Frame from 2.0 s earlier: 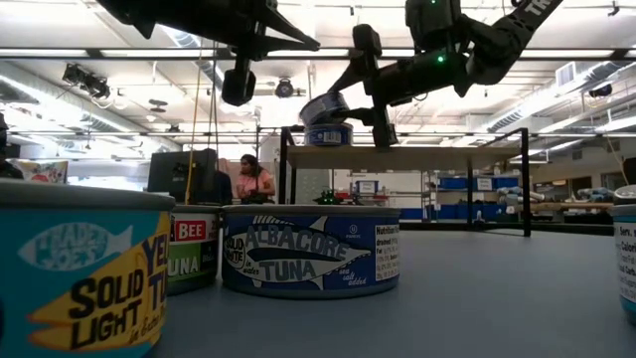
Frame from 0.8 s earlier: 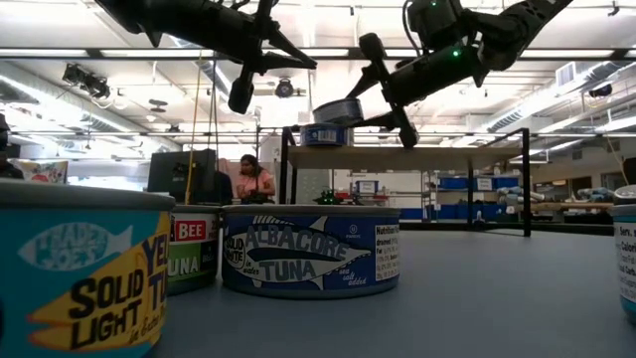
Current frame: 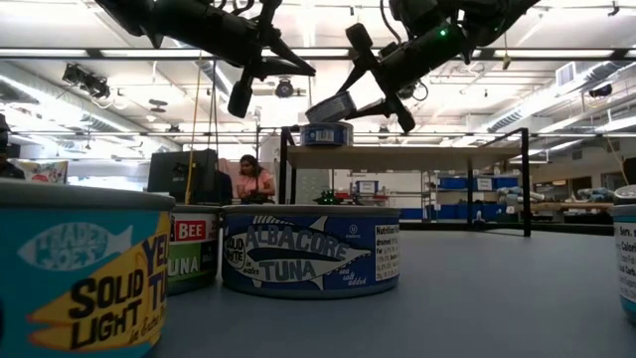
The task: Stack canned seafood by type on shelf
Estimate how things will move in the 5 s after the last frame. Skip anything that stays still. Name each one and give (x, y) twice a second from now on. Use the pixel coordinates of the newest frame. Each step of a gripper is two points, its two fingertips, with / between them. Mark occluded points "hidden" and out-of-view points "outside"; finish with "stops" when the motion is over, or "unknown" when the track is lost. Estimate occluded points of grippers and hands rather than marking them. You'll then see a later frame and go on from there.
robot's left gripper: (315, 71)/(315, 70) (312, 76)/(312, 75) (310, 78)/(310, 77) (310, 78)/(310, 77) (311, 79)/(311, 79) (310, 78)/(311, 75) (313, 80)/(315, 77) (315, 116)/(316, 116) (325, 125)/(326, 124) stops
robot's right gripper: (333, 98)/(345, 117) (330, 92)/(340, 110) (325, 103)/(334, 121) (323, 103)/(331, 120) (323, 102)/(332, 121) stops

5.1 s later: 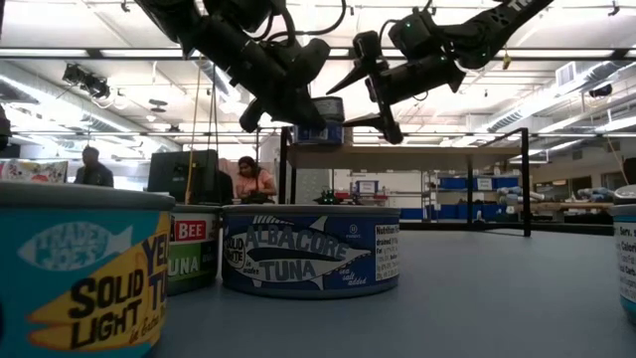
blue tuna can with white text panel: (320, 110) (332, 113) (333, 114) (333, 114) (333, 114) (333, 115) (331, 117) stops
blue tuna can with barcode: (318, 134) (333, 133) (333, 133) (333, 133) (333, 133) (333, 134) stops
robot's left gripper: (324, 127)/(324, 126) (325, 125)/(325, 125) (323, 125)/(324, 125) (307, 34)/(307, 34) outside outside outside outside outside (136, 36)/(136, 36) (119, 2)/(119, 2)
robot's right gripper: (327, 94)/(338, 125) (340, 96)/(352, 124) (349, 103)/(362, 127) (381, 45)/(387, 75) (349, 114)/(351, 120) (338, 124)/(338, 124) (343, 130)/(343, 130) (345, 123)/(345, 123) (418, 92)/(418, 92) (381, 29)/(381, 29) (359, 106)/(359, 106)

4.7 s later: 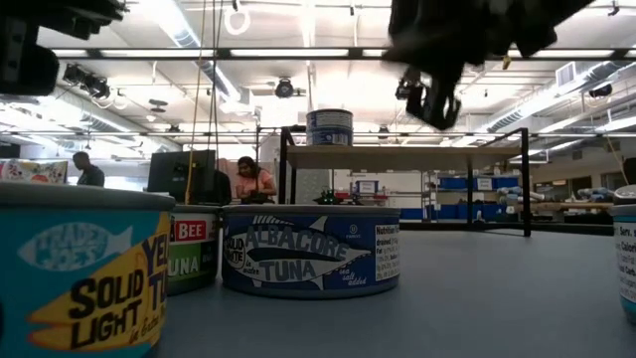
blue albacore tuna can: (310, 252) (310, 252) (315, 246) (325, 238) (336, 230) (336, 230) (336, 230) (340, 230) (345, 230) stops
robot's left gripper: (116, 4)/(116, 3) outside outside (208, 51)/(208, 50) (288, 127)/(288, 127) (315, 192)/(315, 192) (310, 207)/(310, 207) (319, 211)/(319, 211) (312, 195)/(312, 195) (315, 192)/(315, 192) (312, 204)/(312, 204)
robot's right gripper: (387, 65)/(387, 66) (353, 132)/(353, 132) (326, 219)/(326, 219) (327, 181)/(327, 181) (385, 118)/(385, 118) (415, 127)/(415, 127) (413, 129)/(413, 129) (408, 122)/(408, 122) (419, 131)/(419, 131) stops

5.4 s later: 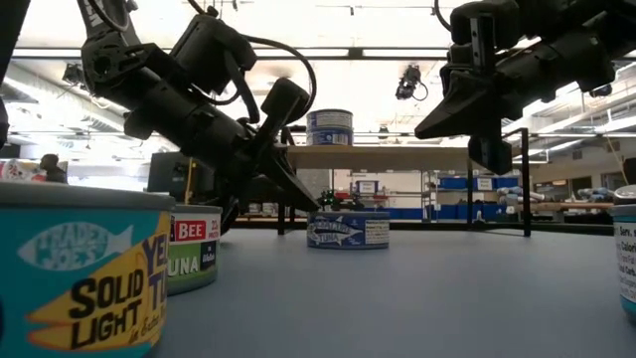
robot's left gripper: (317, 212)/(317, 212) (308, 227)/(308, 227) (309, 232)/(309, 232) (307, 236)/(307, 235) (302, 241)/(302, 241) (302, 243)/(302, 243) (301, 244)/(301, 244) stops
robot's right gripper: (418, 133)/(418, 133) (426, 140)/(427, 145) (427, 156)/(437, 182) (395, 185)/(412, 218) (393, 188)/(411, 221) (384, 183)/(402, 215) (383, 192)/(404, 222) (380, 190)/(403, 221) (374, 195)/(396, 226) (360, 204)/(384, 236) (347, 208)/(370, 237)

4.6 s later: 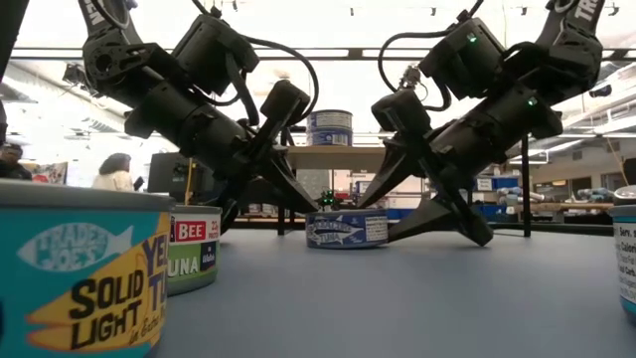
blue albacore tuna can: (347, 229) (343, 227) (346, 201) (348, 174) (351, 148) (383, 114) (384, 126) (380, 134) (375, 134) (386, 130) (388, 133)
robot's left gripper: (300, 247)/(300, 247) (299, 248)/(299, 248) (300, 236)/(300, 236) (283, 184)/(284, 182) (265, 156)/(266, 154) (266, 154)/(267, 152) (266, 153)/(268, 151) (264, 155)/(266, 153) (272, 146)/(273, 144) (274, 144)/(275, 142) (281, 133)/(283, 130)
robot's right gripper: (360, 207)/(384, 239) (349, 211)/(371, 237) (353, 212)/(366, 229) (346, 200)/(356, 217) (371, 135)/(377, 151) (398, 117)/(402, 130) (398, 120)/(403, 132) (394, 130)/(400, 141) (384, 125)/(394, 145) (399, 116)/(410, 133) (400, 119)/(411, 135)

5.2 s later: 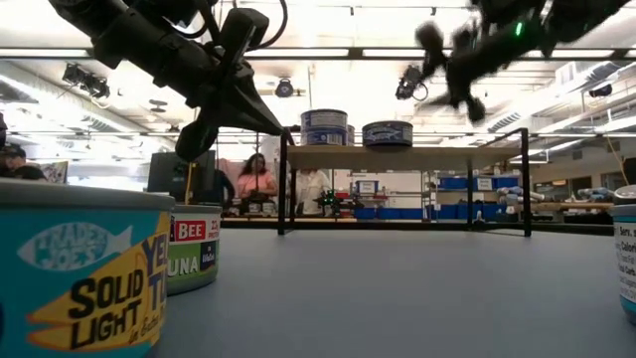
seafood can with pale label: (334, 137) (334, 137) (334, 137) (334, 137) (334, 137) (334, 137) (334, 137) (334, 137) (328, 137) (320, 137) (319, 137)
robot's right gripper: (401, 89)/(412, 104) (396, 113)/(396, 114) (400, 133)/(400, 133) (392, 131)/(392, 131) (384, 93)/(384, 93) (371, 113)/(371, 113) (363, 133)/(363, 133) (356, 141)/(356, 141) (351, 139)/(351, 139) (349, 137)/(349, 137) (398, 99)/(398, 99)

